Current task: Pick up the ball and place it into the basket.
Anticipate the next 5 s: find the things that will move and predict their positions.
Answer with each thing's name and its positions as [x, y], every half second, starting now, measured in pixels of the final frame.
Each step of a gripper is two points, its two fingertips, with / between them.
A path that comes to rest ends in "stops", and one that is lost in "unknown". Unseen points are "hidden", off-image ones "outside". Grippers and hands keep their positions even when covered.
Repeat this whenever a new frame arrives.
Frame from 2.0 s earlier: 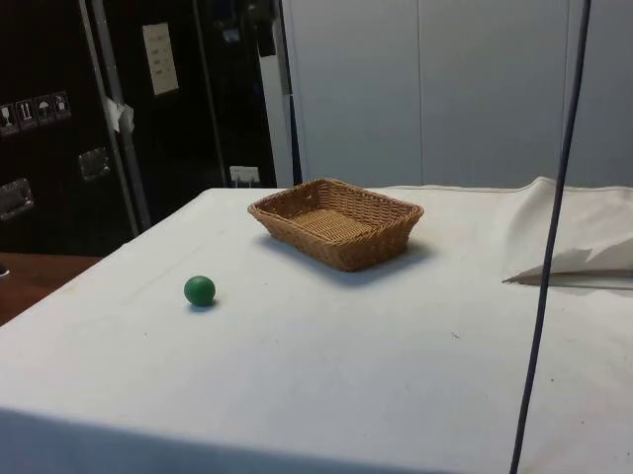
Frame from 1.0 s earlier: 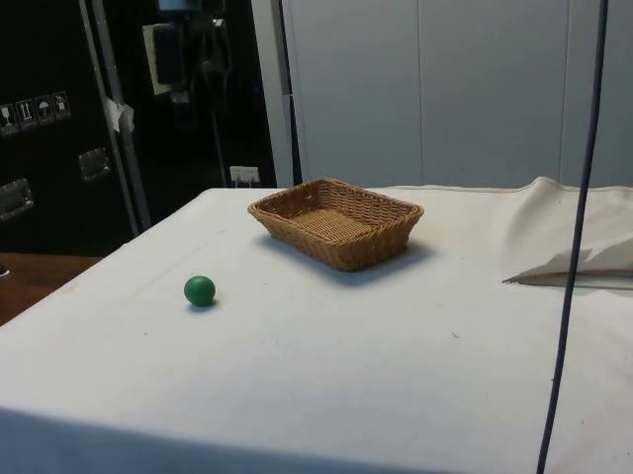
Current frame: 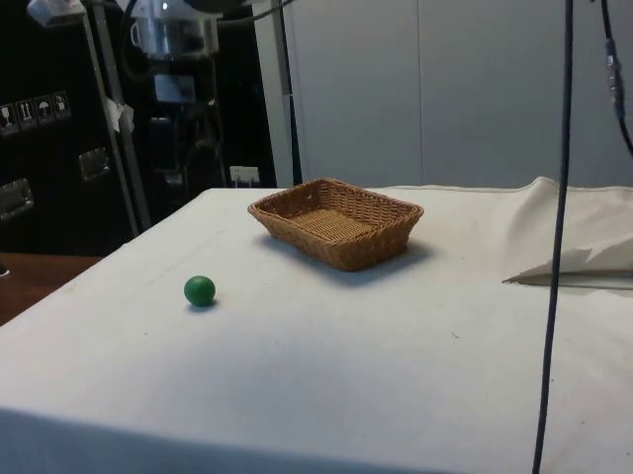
green ball: [200, 290] [200, 290] [200, 290] [200, 290] [200, 290] [200, 270] [201, 249] [206, 223] [218, 190] [230, 156] [243, 134]
black robot gripper: [177, 205]/[207, 183] [177, 234]/[204, 208] [182, 257]/[205, 231] [186, 280]/[207, 253] [191, 303]/[209, 276] [192, 282]/[208, 259] [194, 261]/[206, 242] [200, 235]/[211, 219] [211, 200]/[223, 185] [223, 165]/[236, 151] [236, 143]/[249, 130]

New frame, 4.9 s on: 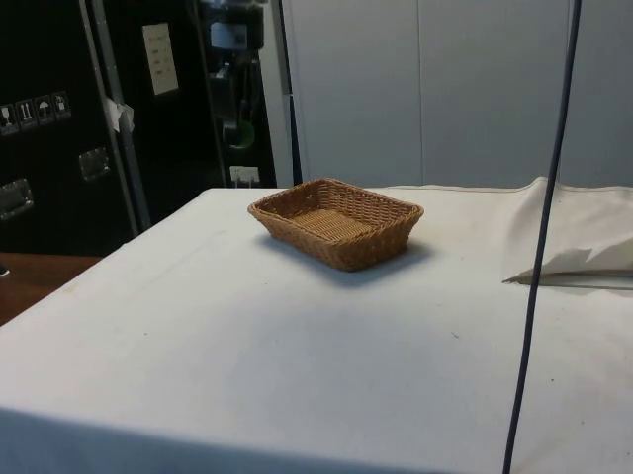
green ball: [239, 134] [256, 133] [282, 151] [311, 181] [334, 203] [341, 215] [342, 216] [345, 221] [346, 222] [341, 225] [320, 233]
black robot gripper: [232, 143]/[245, 130] [250, 141]/[262, 129] [276, 160]/[288, 147] [305, 189]/[315, 176] [329, 212]/[338, 199] [336, 225]/[346, 211] [337, 226]/[346, 212] [340, 231]/[349, 216] [342, 232]/[351, 217] [337, 233]/[354, 209] [331, 222]/[351, 199]

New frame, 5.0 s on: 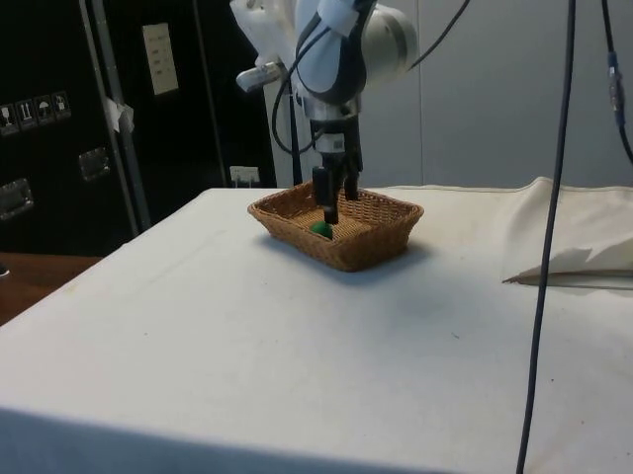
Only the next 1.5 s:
black robot gripper: [331, 222]/[351, 199] [318, 197]/[343, 176] [298, 179]/[327, 160] [278, 173]/[309, 156]

